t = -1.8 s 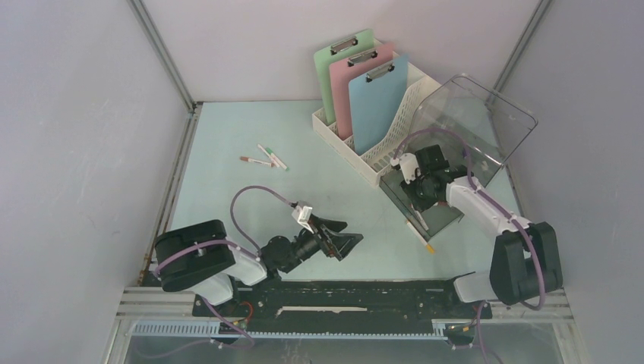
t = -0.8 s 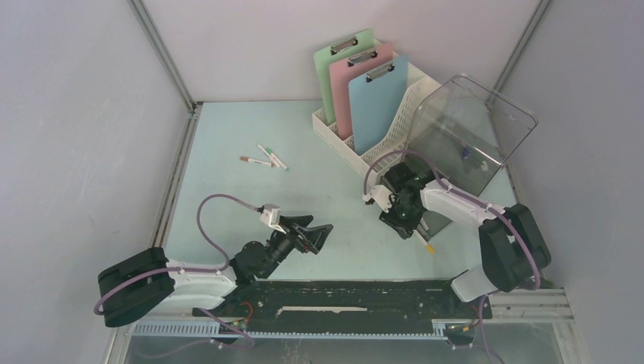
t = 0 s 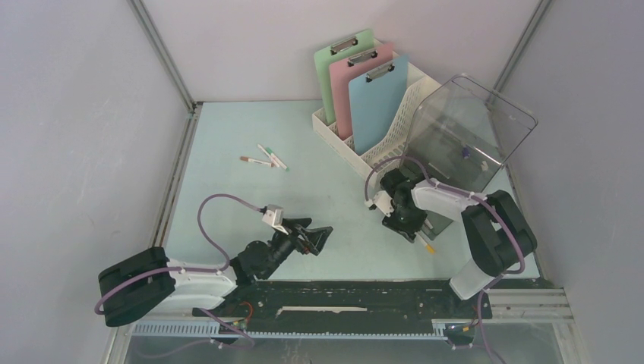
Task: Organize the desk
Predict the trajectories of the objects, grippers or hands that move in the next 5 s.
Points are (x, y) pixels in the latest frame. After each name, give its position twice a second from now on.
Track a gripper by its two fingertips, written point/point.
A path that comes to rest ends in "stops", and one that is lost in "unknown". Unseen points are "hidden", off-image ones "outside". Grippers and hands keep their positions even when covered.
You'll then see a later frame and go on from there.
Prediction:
yellow-capped marker: (420, 235) (414, 244) (404, 237) (404, 224) (411, 213) (418, 208) (424, 202) (432, 199) (433, 201) (432, 205) (431, 209)
robot's left gripper: (311, 218)/(330, 226) (311, 218)/(330, 225) (315, 220)/(334, 229) (349, 218)/(364, 229) (358, 220)/(372, 232) (351, 223)/(366, 235) (318, 214)/(338, 223) (281, 210)/(306, 213) (271, 206)/(296, 205) (267, 203)/(290, 196) (258, 185)/(277, 170)
robot's right gripper: (411, 240)/(417, 230) (405, 243)/(405, 242) (396, 236)/(396, 236) (398, 215)/(398, 215) (407, 207)/(407, 207) (415, 200)/(415, 200) (422, 194)/(422, 194) (430, 192)/(430, 192) (430, 191)/(430, 191) (426, 196)/(426, 196) (421, 203)/(430, 195)

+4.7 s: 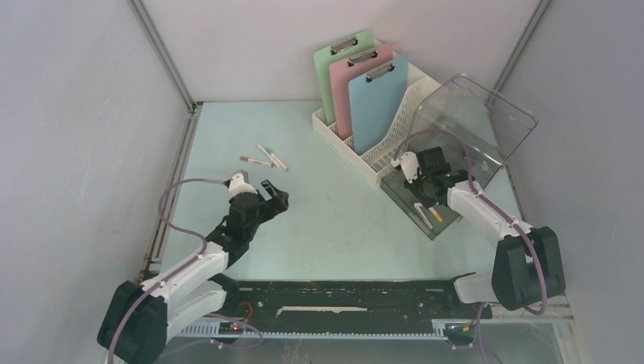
brown-capped marker: (257, 161) (257, 161) (257, 161) (257, 161) (257, 161) (261, 157) (262, 161) (271, 177) (300, 187) (329, 196) (352, 202)
robot's left gripper: (264, 204)/(285, 194) (255, 169)/(272, 154) (249, 163)/(261, 153) (249, 163)/(261, 153) (252, 163)/(261, 155) (259, 159)/(262, 157) (264, 163)/(264, 162) (270, 177)/(270, 177) (291, 194)/(291, 193) (329, 195)/(329, 195) (356, 203)/(356, 203)
robot's right gripper: (423, 201)/(427, 198) (420, 198)/(430, 190) (414, 199)/(424, 190) (414, 200)/(423, 190) (412, 201)/(421, 191) (412, 201)/(421, 190) (411, 200)/(420, 190) (405, 202)/(414, 191) (392, 210)/(399, 198) (385, 216)/(390, 204) (381, 219)/(384, 208)

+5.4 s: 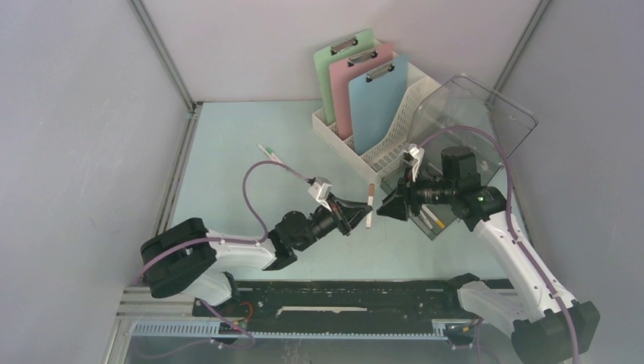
brown-capped marker: (370, 205) (376, 207) (380, 208) (385, 211) (394, 213) (411, 210) (416, 208) (419, 207) (423, 204) stops
robot's left gripper: (371, 206)/(371, 206) (380, 210)/(380, 210) (382, 209)/(382, 209) (378, 207)/(383, 211) (335, 202)/(356, 217) (297, 193)/(322, 201) (291, 206)/(311, 211) (288, 210)/(308, 214) (286, 207)/(307, 211) (290, 206)/(311, 209) (291, 196)/(311, 195)
robot's right gripper: (377, 211)/(382, 202) (377, 203)/(384, 196) (376, 204)/(379, 200) (377, 203)/(377, 203) (393, 208)/(393, 208) (408, 205)/(408, 205) (412, 203)/(412, 203) (417, 199)/(417, 199) (419, 199)/(419, 199) (420, 192)/(420, 192) (416, 192)/(417, 190)

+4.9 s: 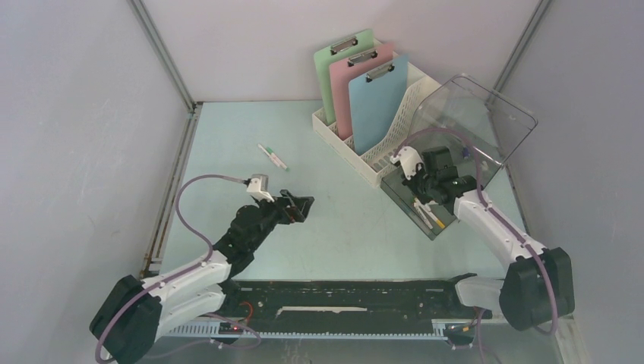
brown-capped marker: (422, 200) (423, 208) (425, 215) stops
robot's left gripper: (290, 197)/(311, 197) (285, 183)/(305, 175) (274, 163)/(291, 153) (265, 161)/(273, 156) (267, 159)/(275, 154) (267, 161)/(275, 157) (267, 162)/(277, 157) (274, 155)/(285, 149) (276, 152)/(285, 148) (274, 158)/(283, 153) (272, 160)/(282, 155)

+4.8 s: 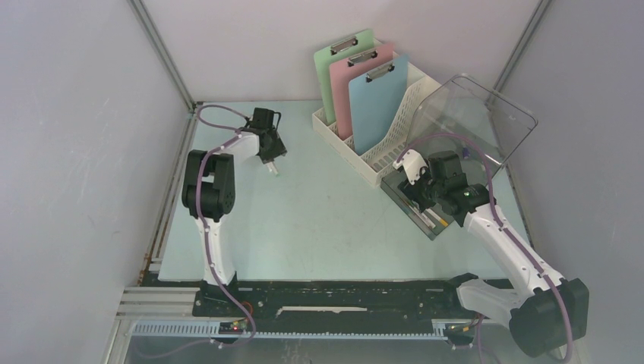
green-capped marker: (271, 162) (269, 162) (269, 162) (266, 163) (264, 165) (264, 165) (266, 165) (273, 166) (281, 167) (289, 181) (313, 190)
robot's left gripper: (273, 160)/(283, 155) (271, 158)/(282, 153) (269, 159)/(280, 154) (270, 161)/(279, 157) (266, 164)/(280, 159) (262, 158)/(275, 153) (263, 165)/(273, 161) (273, 165)/(275, 165) (280, 169)/(284, 169) (285, 180)/(285, 180) (308, 194)/(308, 194)
robot's right gripper: (412, 198)/(423, 185) (412, 198)/(423, 185) (412, 198)/(423, 185) (412, 199)/(423, 185) (411, 199)/(423, 185) (411, 199)/(423, 185) (411, 199)/(423, 186) (411, 199)/(423, 185) (409, 201)/(421, 187) (405, 201)/(417, 186) (376, 220)/(384, 195)

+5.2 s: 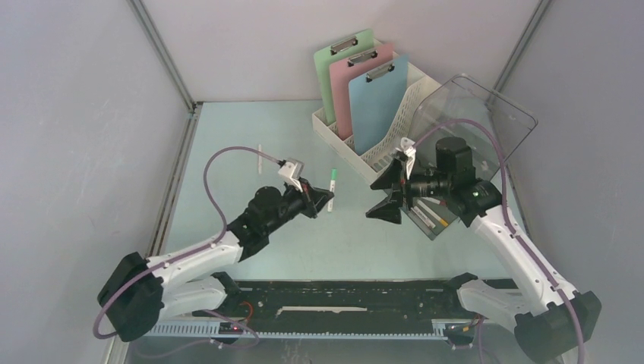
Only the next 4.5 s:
green-capped marker: (332, 190) (347, 197) (356, 202) (364, 204) (366, 207) (372, 211) (391, 200) (412, 193) (416, 194) (416, 199)
robot's left gripper: (331, 193)/(331, 193) (349, 202)/(349, 202) (357, 207)/(357, 207) (365, 208)/(365, 208) (365, 207)/(368, 209) (333, 194)/(357, 208) (280, 180)/(309, 183) (275, 180)/(304, 181) (275, 180)/(304, 182) (269, 178)/(296, 177)
robot's right gripper: (367, 212)/(370, 188) (365, 208)/(365, 190) (358, 211)/(360, 195) (357, 206)/(359, 197) (358, 199)/(358, 199) (363, 209)/(363, 209) (384, 191)/(384, 191) (409, 184)/(409, 184) (409, 186)/(412, 183) (406, 189)/(413, 182)

